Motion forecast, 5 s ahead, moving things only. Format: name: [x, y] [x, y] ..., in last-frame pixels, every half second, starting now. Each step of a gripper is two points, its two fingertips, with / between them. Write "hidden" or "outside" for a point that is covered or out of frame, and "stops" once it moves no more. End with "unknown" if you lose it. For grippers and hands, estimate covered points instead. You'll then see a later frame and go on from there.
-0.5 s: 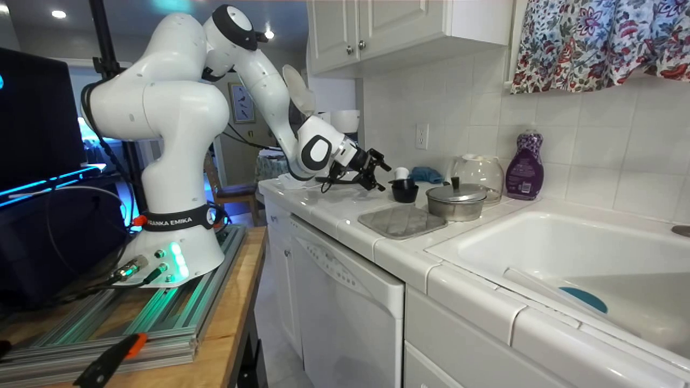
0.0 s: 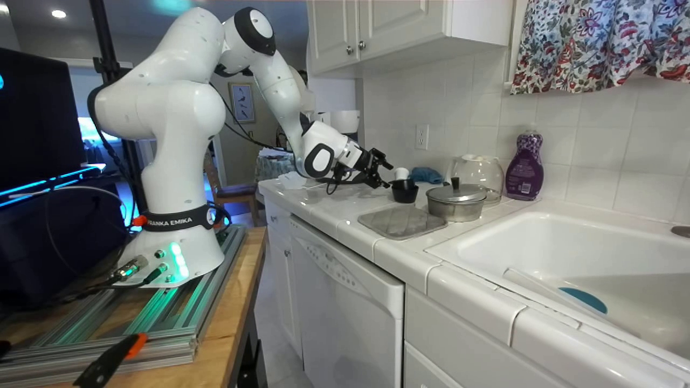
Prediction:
gripper: [388, 185]/[391, 168] [391, 183]/[393, 170] [390, 180]/[391, 175] [379, 181]/[381, 166] [384, 187]/[388, 166] [393, 188]/[399, 168] [396, 187]/[401, 167] [400, 185]/[404, 172] [403, 182]/[404, 180] [401, 182]/[402, 182] [389, 177]/[389, 177]

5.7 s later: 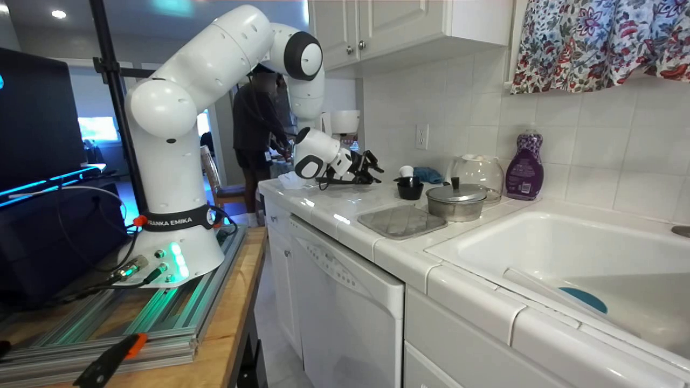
small white cylindrical container: [406, 172] [406, 172] [406, 172] [407, 172] [407, 172] [404, 178] [397, 189] stops
black cup: [410, 189] [410, 189] [410, 189] [410, 189] [410, 189] [416, 187] [427, 184] stops
gripper: [380, 181]/[382, 172] [386, 188]/[392, 168] [396, 187]/[400, 166] [398, 185]/[402, 165] [402, 184]/[404, 173] [404, 180]/[404, 179] [403, 179]/[403, 179] [399, 180]/[399, 177] [394, 184]/[396, 170] [391, 178]/[394, 159] [385, 169]/[390, 148]

